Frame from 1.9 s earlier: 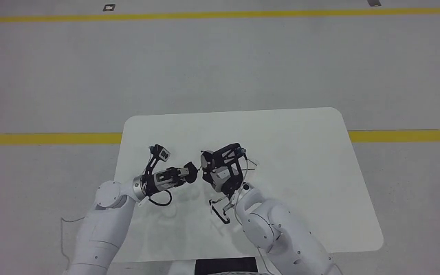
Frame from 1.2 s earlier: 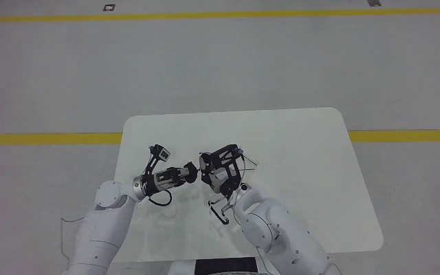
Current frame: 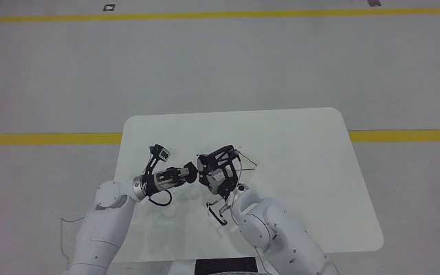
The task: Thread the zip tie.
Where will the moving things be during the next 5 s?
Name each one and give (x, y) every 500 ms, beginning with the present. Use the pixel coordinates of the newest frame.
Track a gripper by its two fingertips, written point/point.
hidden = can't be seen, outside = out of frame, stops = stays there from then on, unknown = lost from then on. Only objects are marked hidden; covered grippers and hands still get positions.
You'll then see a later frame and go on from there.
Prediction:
black zip tie: (200, 164) (199, 167) (198, 168) (200, 166) (200, 166) (199, 167) (198, 168) (199, 168) (194, 162) (181, 147) (179, 144)
black zip tie: (186, 173) (186, 173) (186, 173) (186, 173) (186, 173) (186, 173) (186, 173) (186, 173) (182, 168) (172, 155) (171, 153)
robot's left gripper: (197, 169)/(197, 169) (197, 169)/(197, 169) (197, 169)/(197, 169) (197, 169)/(197, 169) (197, 169)/(197, 169) (197, 169)/(197, 169) (197, 169)/(197, 169) (197, 169)/(197, 169) (197, 169)/(197, 169) (181, 151)/(181, 151) (179, 148)/(179, 148)
robot's right gripper: (197, 159)/(197, 159) (192, 162)/(204, 156) (201, 156)/(202, 156) (188, 165)/(212, 152) (199, 158)/(199, 158) (197, 160)/(197, 160) (197, 161)/(197, 161) (192, 167)/(223, 149) (193, 172)/(232, 147) (202, 173)/(242, 143) (205, 167)/(244, 134)

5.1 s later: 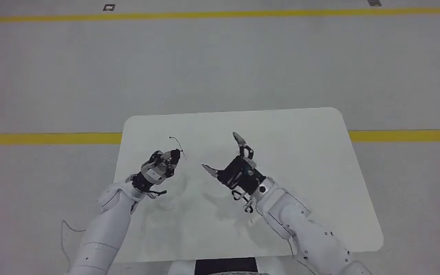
black zip tie: (180, 145) (183, 147) (186, 146) (186, 146) (186, 146) (187, 145) (187, 146) (189, 152) (190, 158) (192, 162) (190, 163)
robot's right gripper: (201, 169)/(235, 131) (191, 186)/(215, 144) (188, 187)/(211, 146) (184, 173)/(199, 148) (184, 166)/(194, 148) (187, 159)/(191, 152) (190, 156)/(191, 156) (194, 159)/(195, 159) (195, 164)/(196, 163) (195, 166)/(195, 166) (196, 170)/(196, 169)

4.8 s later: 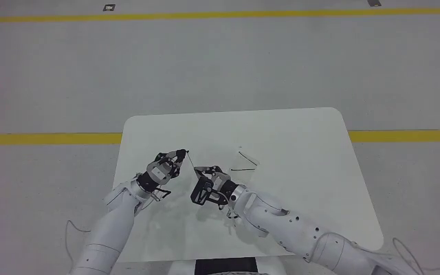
black zip tie: (192, 164) (186, 162) (185, 162) (183, 162) (177, 169) (177, 174) (181, 178) (185, 182) stops
black zip tie: (177, 154) (177, 153) (177, 153) (174, 154) (171, 159) (172, 164) (176, 168) (180, 171) stops
robot's left gripper: (186, 150)/(186, 150) (186, 150)/(186, 150) (186, 150)/(186, 150) (185, 149)/(185, 149) (176, 158)/(176, 157) (179, 161)/(179, 160) (185, 170)/(185, 170) (187, 171)/(187, 171) (192, 176)/(192, 175) (193, 175)/(193, 174) (189, 170)/(189, 169)
robot's right gripper: (195, 168)/(195, 168) (198, 172)/(198, 172) (196, 169)/(199, 164) (193, 186)/(216, 150) (221, 174)/(249, 144) (227, 172)/(254, 144) (241, 158)/(261, 143) stops

